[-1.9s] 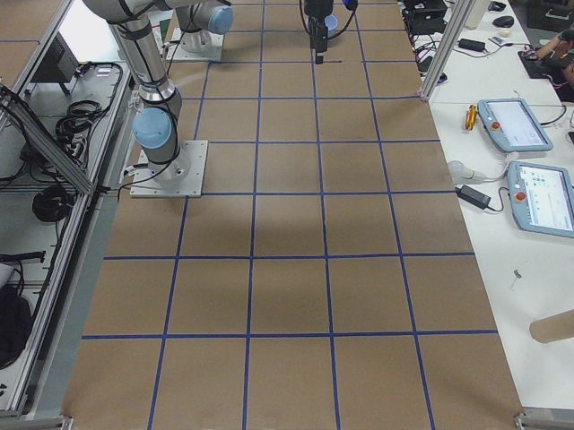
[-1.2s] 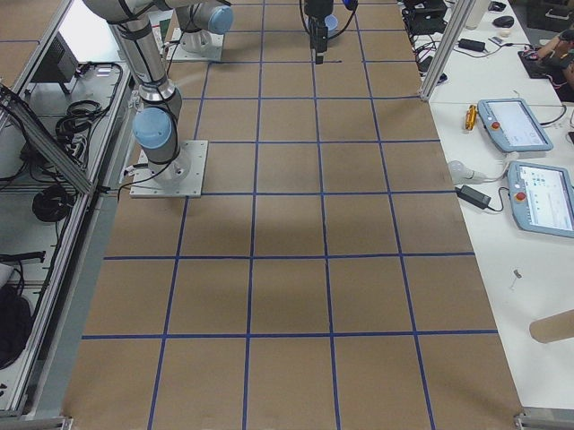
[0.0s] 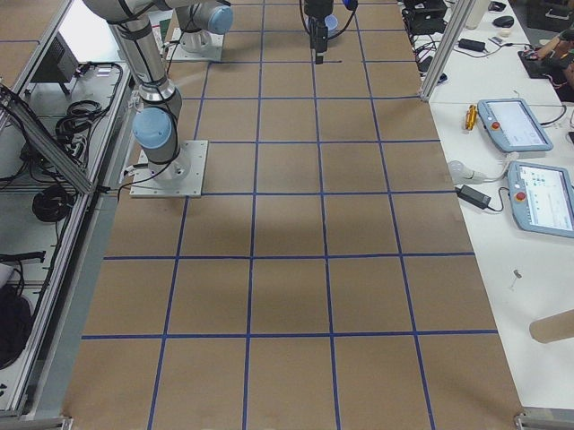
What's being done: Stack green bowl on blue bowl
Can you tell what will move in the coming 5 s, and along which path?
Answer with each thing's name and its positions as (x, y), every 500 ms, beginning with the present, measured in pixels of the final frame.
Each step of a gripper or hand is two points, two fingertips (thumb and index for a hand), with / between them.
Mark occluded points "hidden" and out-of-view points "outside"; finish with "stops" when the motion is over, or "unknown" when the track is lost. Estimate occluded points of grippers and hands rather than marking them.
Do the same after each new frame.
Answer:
robot's left gripper: outside outside outside outside outside outside (305, 5)/(304, 5) (304, 13)/(303, 13) (310, 12)/(297, 14) (314, 1)/(296, 4) outside

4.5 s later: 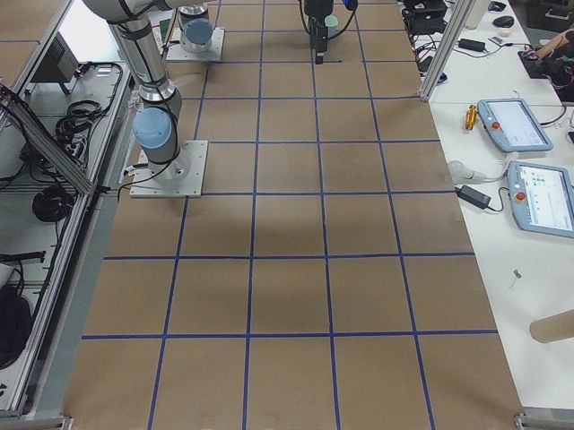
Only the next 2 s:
human hand: (532, 58)/(526, 56) (532, 58)/(527, 56) (533, 58)/(527, 56) (534, 54)/(528, 51) (537, 42)/(531, 40)
robot's left gripper: (314, 2)/(296, 5) outside outside outside outside

